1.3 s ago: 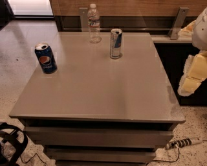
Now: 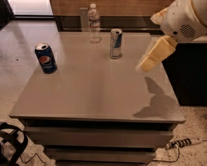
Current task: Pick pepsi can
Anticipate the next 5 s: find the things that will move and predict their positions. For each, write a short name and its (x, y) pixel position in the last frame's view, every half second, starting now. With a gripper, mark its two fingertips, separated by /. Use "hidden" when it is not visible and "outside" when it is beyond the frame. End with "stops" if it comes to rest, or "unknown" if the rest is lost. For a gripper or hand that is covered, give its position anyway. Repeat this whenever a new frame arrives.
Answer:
robot gripper: (138, 70)/(151, 18) (127, 65)/(143, 15) (115, 60)/(135, 12) (102, 59)/(124, 15) (87, 65)/(109, 27) (73, 69)/(96, 36) (63, 67)/(87, 36) (53, 65)/(77, 36) (45, 65)/(68, 34) (37, 66)/(60, 33) (33, 68)/(57, 36)

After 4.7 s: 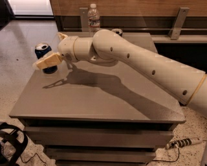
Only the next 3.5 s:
blue Pepsi can: (46, 58) (46, 58) (46, 58) (45, 59) (44, 59) (42, 61) (44, 55) (46, 50)
robot gripper: (34, 66)/(58, 34) (33, 68)/(56, 37) (32, 66)/(51, 43) (35, 61)/(45, 47) (34, 61)/(44, 47) (32, 62)/(42, 48) (34, 57)/(44, 42) (36, 53)/(46, 37)

